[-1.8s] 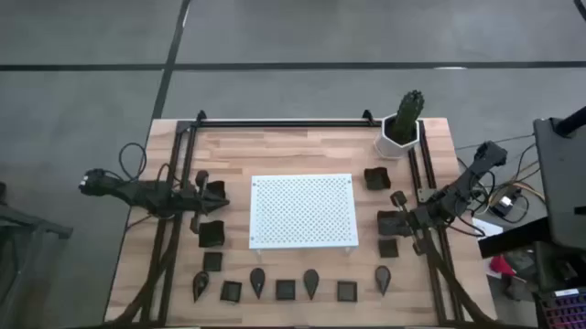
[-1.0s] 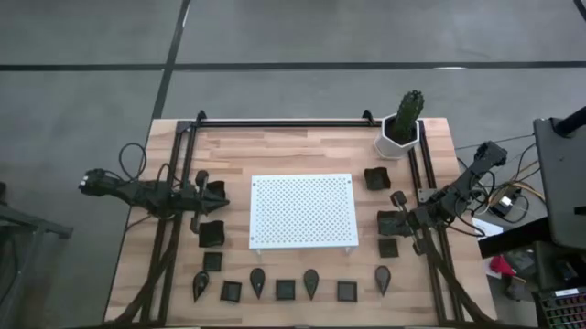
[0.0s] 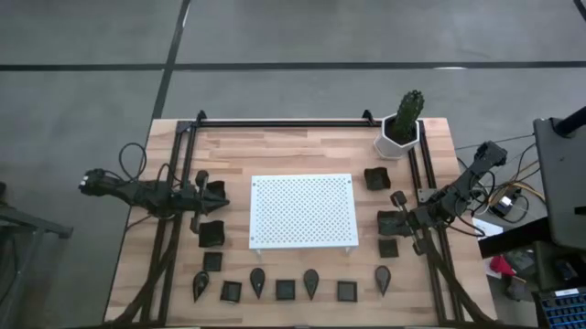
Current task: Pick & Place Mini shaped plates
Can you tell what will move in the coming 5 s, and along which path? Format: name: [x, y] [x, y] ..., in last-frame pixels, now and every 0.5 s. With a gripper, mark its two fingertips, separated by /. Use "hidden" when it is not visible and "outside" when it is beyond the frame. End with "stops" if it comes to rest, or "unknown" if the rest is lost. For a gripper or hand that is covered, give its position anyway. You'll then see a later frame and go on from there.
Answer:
robot's right gripper: [381, 232]/[381, 232] [382, 232]/[382, 231] [381, 221]/[381, 221] [375, 205]/[375, 204] [372, 204]/[373, 197] [376, 198]/[378, 192] [382, 232]/[383, 227] [387, 240]/[388, 235] [390, 238]/[390, 233] stops

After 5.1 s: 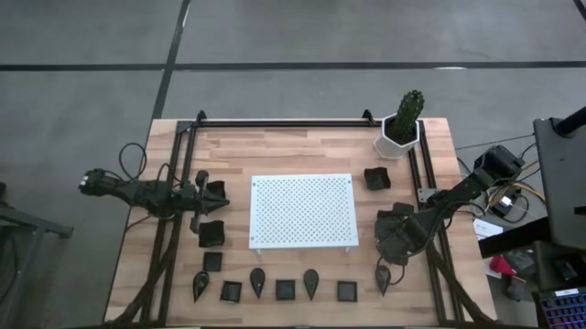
black wavy square dish: [390, 223] [390, 222] [389, 220] [388, 214] [385, 207] [383, 201] [373, 197] [360, 193] [351, 190] [346, 191] [342, 192]
robot's right gripper: [392, 236]/[392, 232] [392, 234]/[392, 234] [390, 231]/[390, 231] [388, 226]/[388, 226] [385, 220]/[385, 220] [381, 215]/[381, 215] [376, 203]/[376, 203] [360, 202]/[360, 202] [348, 203]/[348, 203] [343, 205]/[343, 205] [341, 206]/[341, 206]

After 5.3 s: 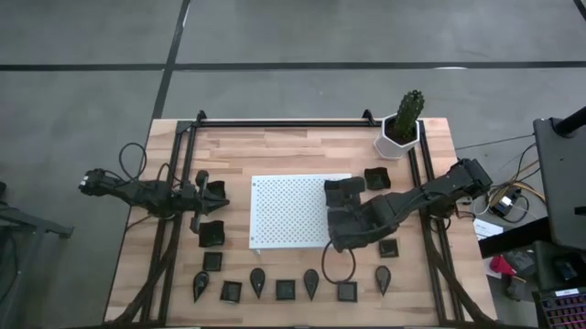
robot's right gripper: [341, 206]/[341, 206] [341, 207]/[341, 207] [339, 207]/[339, 207] [339, 209]/[339, 204] [340, 211]/[340, 205] [351, 213]/[351, 207] [360, 212]/[361, 207] [369, 209]/[370, 204] [378, 208]/[380, 202] [378, 209]/[379, 204] [377, 205]/[379, 199]

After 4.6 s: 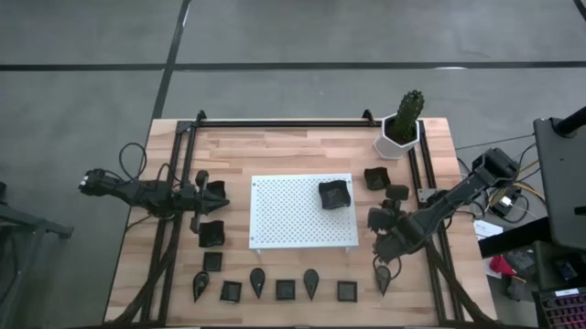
robot's right gripper: [379, 209]/[380, 204] [378, 204]/[379, 198] [376, 201]/[378, 196] [377, 202]/[378, 197] [381, 202]/[384, 199] [380, 198]/[381, 194] [376, 194]/[376, 191] [379, 177]/[379, 174] [379, 186]/[379, 179] [385, 189]/[385, 181] [384, 176]/[385, 169]

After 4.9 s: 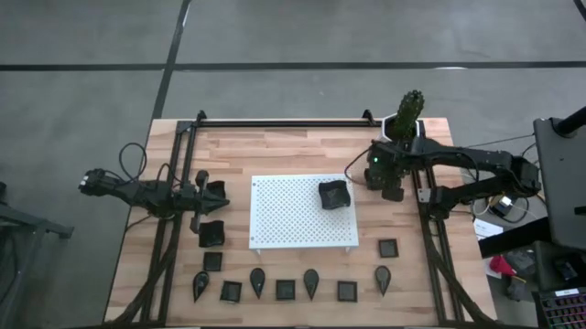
black wavy square dish: [377, 179] [377, 179] [377, 178] [377, 178] [376, 178] [376, 177] [382, 174] [371, 172] [361, 171] [349, 173] [334, 187]
robot's right gripper: [384, 180]/[385, 173] [380, 182]/[385, 180] [389, 182]/[394, 181] [388, 180]/[392, 180] [385, 180]/[388, 180] [386, 179]/[386, 179] [394, 175]/[394, 175] [395, 171]/[395, 171] [386, 163]/[386, 163] [362, 177]/[362, 177] [350, 189]/[350, 189]

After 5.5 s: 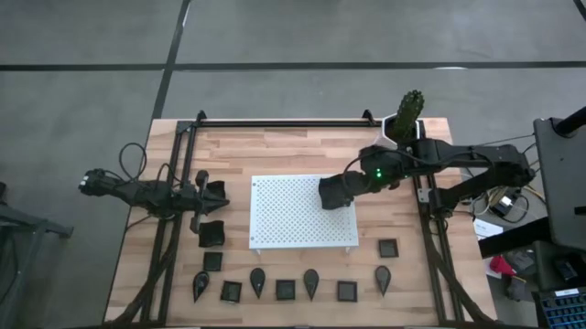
robot's left gripper: [229, 203]/[229, 204] [229, 203]/[229, 204] [229, 203]/[229, 203] [229, 203]/[229, 204] [229, 203]/[229, 203] [229, 203]/[229, 203] [229, 203]/[229, 203] [229, 203]/[229, 203] [229, 203]/[229, 203] [227, 200]/[227, 200] [225, 188]/[225, 188]
robot's right gripper: [351, 190]/[351, 190] [348, 192]/[348, 192] [348, 190]/[348, 190] [345, 191]/[351, 190] [347, 202]/[352, 199] [358, 191]/[358, 191] [367, 195]/[367, 195] [382, 181]/[382, 181] [388, 179]/[388, 179] [382, 186]/[382, 186] [376, 193]/[376, 193]

